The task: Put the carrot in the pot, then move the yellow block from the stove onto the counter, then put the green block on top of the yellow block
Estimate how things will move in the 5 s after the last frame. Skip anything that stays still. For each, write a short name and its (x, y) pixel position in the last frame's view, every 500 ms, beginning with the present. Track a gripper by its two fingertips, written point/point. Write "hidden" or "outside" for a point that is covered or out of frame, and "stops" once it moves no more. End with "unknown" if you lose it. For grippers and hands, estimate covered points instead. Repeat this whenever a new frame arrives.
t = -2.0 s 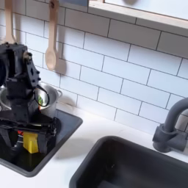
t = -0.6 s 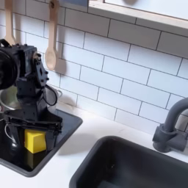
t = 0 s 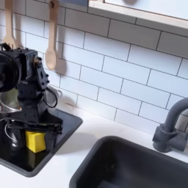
yellow block: (36, 140) (36, 139) (32, 134) (28, 129) (24, 127) (27, 131) (33, 135) (38, 138) (42, 142) (45, 147) (48, 154)
gripper: (27, 141)/(48, 143) (28, 140)/(46, 142) (24, 138)/(43, 140) (19, 129)/(38, 130) (17, 127)/(37, 129) (17, 134)/(37, 135) (28, 136)/(47, 138) (32, 138)/(52, 140) (35, 141)/(54, 145) (39, 147)/(58, 152) (41, 153)/(60, 158)

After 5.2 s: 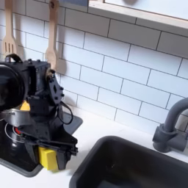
yellow block: (48, 156) (52, 160) (54, 161) stops
gripper: (42, 156)/(61, 161) (45, 160)/(63, 165) (44, 161)/(66, 167) (42, 162)/(66, 169) (37, 156)/(62, 162) (37, 150)/(62, 156) (36, 146)/(62, 151) (38, 139)/(65, 143) (24, 126)/(50, 129) (1, 112)/(27, 114) outside/(8, 102)

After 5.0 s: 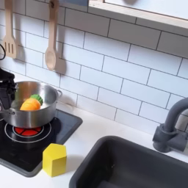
gripper: outside/(8, 102) outside outside outside outside outside outside outside outside outside outside

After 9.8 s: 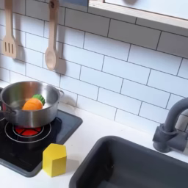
green block: hidden hidden hidden (2, 129) (5, 123) (27, 125) (44, 132) (64, 140) (80, 146) (87, 148) (67, 143)
gripper: outside outside outside outside/(6, 122) (2, 122)/(17, 121) (23, 122)/(38, 121) (40, 130)/(55, 131) (62, 138)/(77, 139) (82, 143)/(97, 146) (89, 147)/(104, 150) (60, 137)/(75, 139)

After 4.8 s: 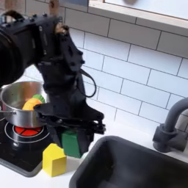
green block: (72, 144) (59, 143) (46, 142) (37, 141) (44, 145) (45, 145) (43, 145) (44, 146) (51, 147) stops
gripper: (72, 141)/(86, 143) (48, 133)/(62, 134) (36, 131)/(49, 133) (34, 139)/(47, 141) (41, 141)/(55, 144) (43, 143)/(57, 145) (41, 142)/(55, 145) (41, 142)/(55, 145) (48, 145)/(62, 147) stops

